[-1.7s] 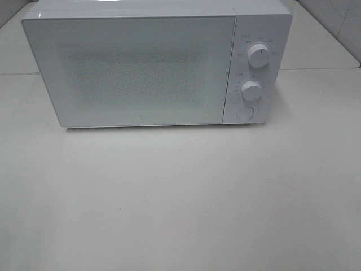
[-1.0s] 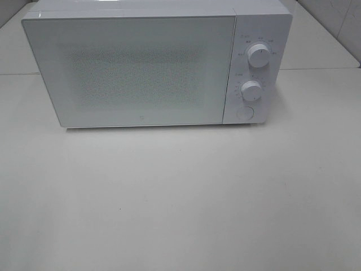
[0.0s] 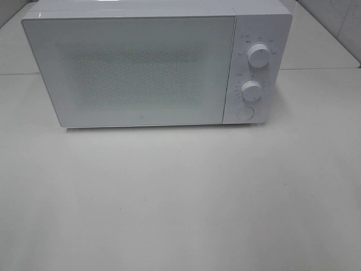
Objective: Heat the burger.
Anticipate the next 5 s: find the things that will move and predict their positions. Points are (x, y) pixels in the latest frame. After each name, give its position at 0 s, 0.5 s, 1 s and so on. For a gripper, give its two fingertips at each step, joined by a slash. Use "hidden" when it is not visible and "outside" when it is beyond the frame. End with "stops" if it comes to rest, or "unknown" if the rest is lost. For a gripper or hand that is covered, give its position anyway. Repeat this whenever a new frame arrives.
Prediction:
black robot gripper: outside outside outside (339, 75)/(337, 80) (334, 101)/(334, 104) (328, 104)/(327, 111) (315, 112)/(315, 119) (284, 111)/(283, 118) (262, 108)/(262, 114) (254, 109)/(254, 114) (250, 111)/(250, 116)

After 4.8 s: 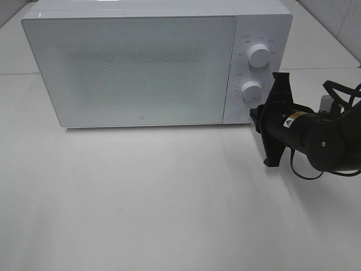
white microwave door: (135, 73) (135, 73) (135, 73) (135, 73) (135, 73) (134, 77) (123, 97) (96, 117) (83, 124) stops
black robot gripper: (250, 110)/(250, 115) (249, 112)/(249, 117) (248, 114)/(248, 119) (246, 112)/(246, 117) (243, 110)/(243, 115) (241, 109)/(241, 114) (240, 108)/(240, 113) (241, 109)/(241, 114) (235, 114)/(236, 118) (230, 113)/(231, 118) (242, 104)/(243, 110)

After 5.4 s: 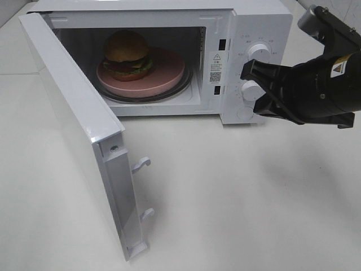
black robot gripper: (256, 106)/(254, 111) outside outside outside outside outside outside (257, 76)/(261, 133) (232, 72)/(237, 129) (190, 66)/(196, 124) (172, 63)/(181, 117)

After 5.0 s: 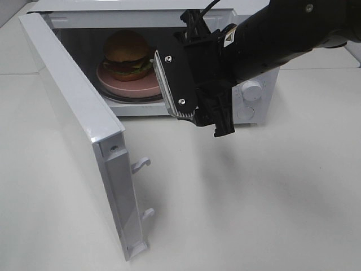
black robot gripper: (172, 63)/(181, 117) (172, 58)/(183, 108) (173, 62)/(187, 110) (165, 67)/(178, 112) (154, 68)/(164, 110) (148, 66)/(154, 107) (146, 73)/(151, 115) (148, 82)/(150, 125) (147, 80)/(150, 122) (151, 79)/(153, 120) (154, 84)/(156, 113)

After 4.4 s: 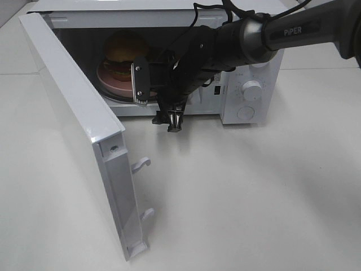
pink plate: (141, 72) (143, 74) (145, 76) (147, 77) (148, 83) (149, 89) (149, 92) (149, 94) (165, 108) (193, 123) (222, 122)
burger: (127, 56) (130, 56) (132, 57) (135, 58) (138, 62) (141, 67) (142, 70) (142, 70) (156, 84) (184, 95) (212, 92)
black robot gripper: (150, 78)/(153, 121) (153, 83)/(155, 115) (156, 89)/(158, 108) (160, 94)/(160, 102) (162, 99)/(162, 107) (165, 104)/(165, 112) (169, 108)/(169, 116) (175, 110)/(176, 119) (195, 123)/(195, 132) (226, 138)/(226, 147) (251, 146)/(253, 158)

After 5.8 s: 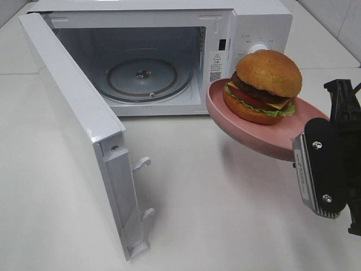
pink plate: (270, 120) (301, 127) (335, 133) (360, 120) (360, 138) hidden hidden hidden hidden (360, 189) (360, 189)
burger: (263, 88) (295, 98) (332, 107) (360, 97) hidden hidden hidden hidden hidden hidden hidden
black robot gripper: (294, 150)/(294, 165) (315, 153)/(316, 166) (340, 155)/(340, 167) (360, 138)/(360, 150) (360, 148)/(360, 159) (360, 153)/(360, 163) (360, 157)/(360, 167) (360, 159)/(360, 171) (360, 160)/(359, 175) (360, 156)/(358, 172) (360, 144)/(358, 158)

